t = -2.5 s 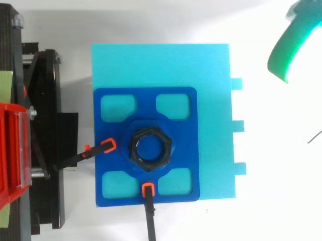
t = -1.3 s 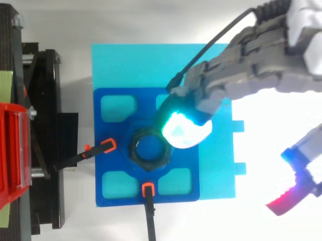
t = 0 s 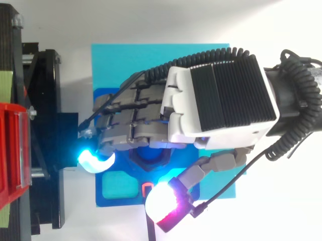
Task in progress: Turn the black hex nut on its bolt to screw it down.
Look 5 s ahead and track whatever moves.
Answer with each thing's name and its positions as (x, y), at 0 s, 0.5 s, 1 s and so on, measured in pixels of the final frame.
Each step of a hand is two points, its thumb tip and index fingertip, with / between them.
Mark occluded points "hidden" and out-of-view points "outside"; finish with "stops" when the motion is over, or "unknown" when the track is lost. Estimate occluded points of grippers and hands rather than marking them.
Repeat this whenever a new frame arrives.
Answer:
robot hand with glowing fingertips: (156, 207)/(96, 165) (157, 202)/(108, 161) (162, 189)/(119, 152) (169, 171)/(127, 135) (175, 149)/(141, 112) (174, 149)/(129, 111) (163, 187)/(112, 149) (161, 210)/(110, 172) (161, 197)/(113, 161) (162, 175)/(122, 138) (171, 153)/(135, 117)

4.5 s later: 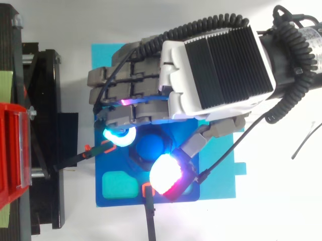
robot hand with glowing fingertips: (162, 175)/(122, 138) (171, 153)/(135, 117) (169, 159)/(115, 124) (163, 204)/(101, 168) (167, 212)/(111, 177) (168, 197)/(123, 164) (172, 170)/(126, 138) (187, 145)/(148, 111) (177, 174)/(128, 139) (169, 206)/(116, 171) (166, 209)/(118, 176)

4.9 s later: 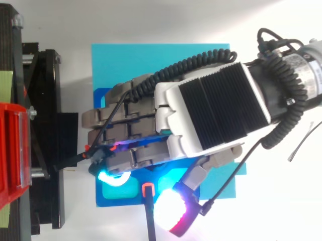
robot hand with glowing fingertips: (167, 211)/(116, 178) (163, 203)/(123, 170) (171, 169)/(131, 137) (179, 140)/(137, 108) (170, 159)/(113, 117) (162, 192)/(101, 148) (163, 212)/(121, 179) (163, 211)/(125, 177) (164, 198)/(123, 166) (164, 183)/(121, 149) (168, 162)/(125, 128)

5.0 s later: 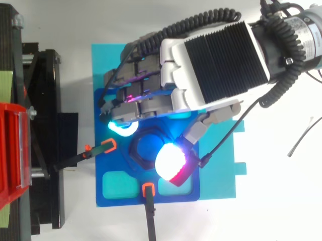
robot hand with glowing fingertips: (168, 162)/(125, 128) (167, 165)/(116, 128) (156, 202)/(105, 160) (152, 226)/(102, 185) (152, 230)/(105, 190) (152, 219)/(111, 183) (154, 207)/(115, 171) (156, 191)/(118, 154) (162, 173)/(122, 137) (168, 166)/(127, 129) (161, 190)/(106, 148)

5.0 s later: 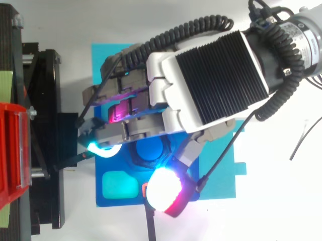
robot hand with glowing fingertips: (161, 190)/(106, 148) (162, 206)/(109, 163) (163, 219)/(112, 175) (161, 216)/(114, 179) (161, 198)/(118, 172) (162, 192)/(121, 164) (164, 186)/(120, 154) (168, 199)/(117, 161) (172, 213)/(116, 172) (170, 221)/(117, 183) (171, 215)/(127, 187)

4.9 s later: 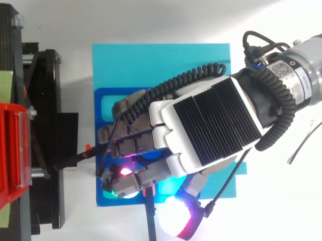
robot hand with glowing fingertips: (172, 216)/(128, 188) (169, 208)/(124, 180) (166, 195)/(121, 167) (163, 180)/(118, 155) (165, 175)/(117, 151) (169, 174)/(117, 151) (169, 173)/(117, 150) (179, 171)/(123, 145) (203, 169)/(139, 133) (227, 167)/(156, 120) (273, 157)/(195, 104)

